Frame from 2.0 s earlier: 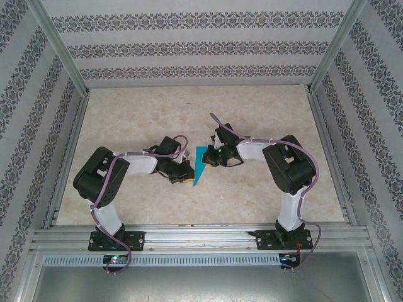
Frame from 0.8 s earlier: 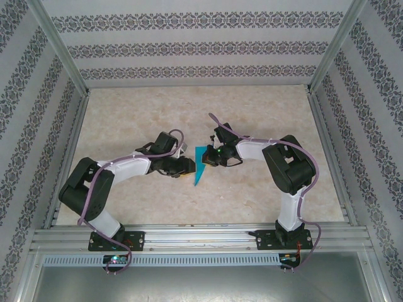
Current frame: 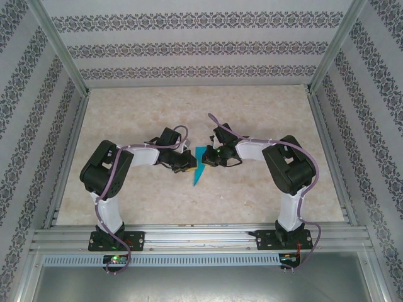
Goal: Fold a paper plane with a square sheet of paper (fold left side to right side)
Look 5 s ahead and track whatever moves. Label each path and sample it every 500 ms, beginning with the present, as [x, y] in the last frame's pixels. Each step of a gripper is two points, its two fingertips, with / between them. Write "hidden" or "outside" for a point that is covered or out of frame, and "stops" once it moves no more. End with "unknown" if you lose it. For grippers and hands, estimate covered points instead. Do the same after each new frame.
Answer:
blue folded paper plane: [202, 161] [202, 161] [202, 161] [202, 162] [201, 164] [201, 165] [201, 166] [201, 167] [200, 170] stops
robot's left gripper: [197, 168]/[198, 167] [196, 169]/[196, 169] [196, 170]/[196, 169] [194, 170]/[195, 170] [195, 170]/[196, 170] [198, 179]/[199, 179] [197, 182]/[198, 182] [198, 184]/[199, 184] [195, 189]/[196, 189] [193, 192]/[193, 192] [190, 196]/[190, 196]

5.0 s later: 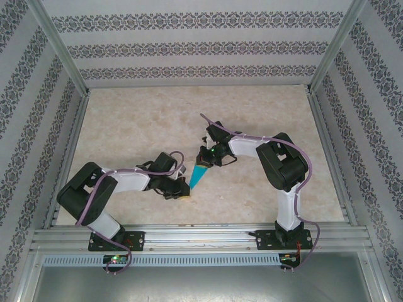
robot's left gripper: [190, 196]/[190, 196] [194, 180]/[195, 180] [195, 185]/[195, 185] [195, 185]/[195, 185] [195, 185]/[195, 185] [198, 179]/[198, 179] [203, 176]/[203, 176] [200, 180]/[200, 180] [192, 191]/[192, 191] [188, 196]/[188, 196] [186, 198]/[186, 198]

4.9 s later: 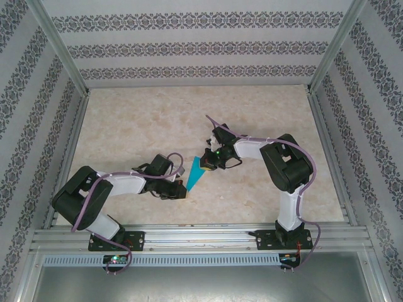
blue folded paper plane: [198, 171] [199, 168] [200, 165] [201, 163] stops
robot's left gripper: [187, 198]/[187, 198] [184, 195]/[187, 195] [173, 157]/[187, 156] [152, 152]/[168, 148] [151, 152]/[167, 148] [147, 152]/[164, 148] [141, 155]/[159, 151] [136, 155]/[156, 151] [131, 158]/[152, 153] stops
robot's right gripper: [201, 168]/[201, 168] [200, 166]/[200, 166] [203, 160]/[203, 160] [204, 158]/[204, 158] [203, 158]/[205, 158] [203, 144]/[211, 143] [209, 151]/[227, 148] [197, 160]/[220, 160] [196, 156]/[213, 156] [196, 158]/[211, 157] [197, 159]/[210, 158]

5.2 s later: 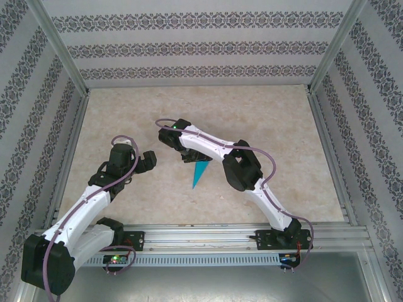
blue folded paper plane: [203, 161] [203, 161] [206, 158] [210, 154] [199, 155] [197, 160] stops
robot's right gripper: [197, 159]/[210, 158] [200, 161]/[209, 160] [207, 160]/[207, 160] [215, 150]/[215, 150] [207, 153]/[207, 153] [202, 161]/[203, 161] [203, 157]/[209, 160] [199, 160]/[207, 162] [196, 163]/[206, 165] [195, 167]/[205, 168] [193, 167]/[202, 168]

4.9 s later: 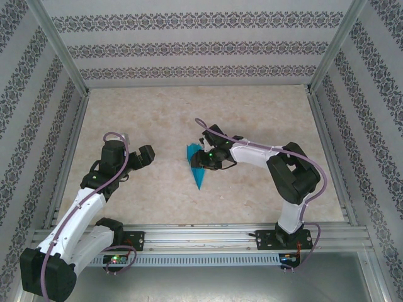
blue folded paper plane: [196, 162] [196, 162] [197, 162] [197, 163] [197, 163] [198, 144] [203, 130] [205, 132] [206, 134] stops
robot's right gripper: [193, 166]/[202, 167] [194, 168]/[201, 168] [195, 170]/[200, 170] [195, 171]/[200, 171] [196, 172]/[197, 172] [198, 150]/[198, 150] [204, 138]/[204, 138] [205, 140]/[205, 140] [205, 143]/[207, 143] [203, 143]/[211, 143] [203, 140]/[212, 140]

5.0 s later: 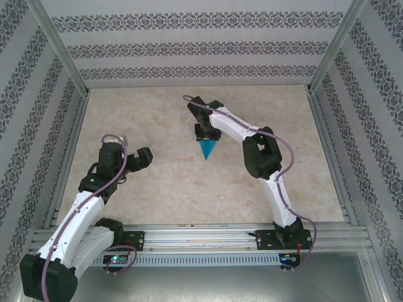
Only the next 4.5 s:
robot's left gripper: [127, 159]/[148, 152] [127, 159]/[147, 152] [124, 154]/[145, 147] [117, 144]/[139, 137] [114, 142]/[136, 135] [112, 142]/[135, 134] [111, 142]/[133, 134] [109, 148]/[131, 142] [109, 147]/[131, 144] [117, 146]/[139, 145]
robot's right gripper: [203, 140]/[212, 140] [203, 137]/[215, 136] [212, 132]/[234, 130] [254, 139]/[278, 142] [277, 149]/[300, 156] [274, 145]/[296, 150] [272, 135]/[293, 138] [262, 135]/[283, 136] stops

